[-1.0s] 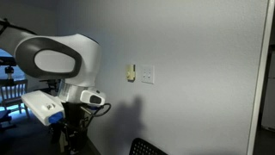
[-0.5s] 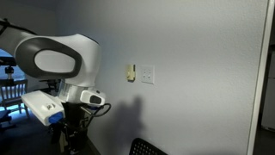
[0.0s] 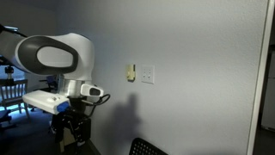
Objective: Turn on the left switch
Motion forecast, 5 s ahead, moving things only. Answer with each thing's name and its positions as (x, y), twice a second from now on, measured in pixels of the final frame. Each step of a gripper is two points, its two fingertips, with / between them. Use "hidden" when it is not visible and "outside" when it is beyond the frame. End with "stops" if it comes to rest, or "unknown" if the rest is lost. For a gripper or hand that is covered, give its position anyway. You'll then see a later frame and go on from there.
gripper: (78, 151)/(60, 142) (103, 122)/(84, 125) (112, 103)/(95, 110) (116, 100)/(99, 109) (126, 96)/(113, 106) (128, 95)/(115, 105) (127, 86)/(116, 97) (135, 82)/(125, 93) (140, 82)/(131, 92) (141, 80)/(133, 90) (141, 80)/(133, 89)

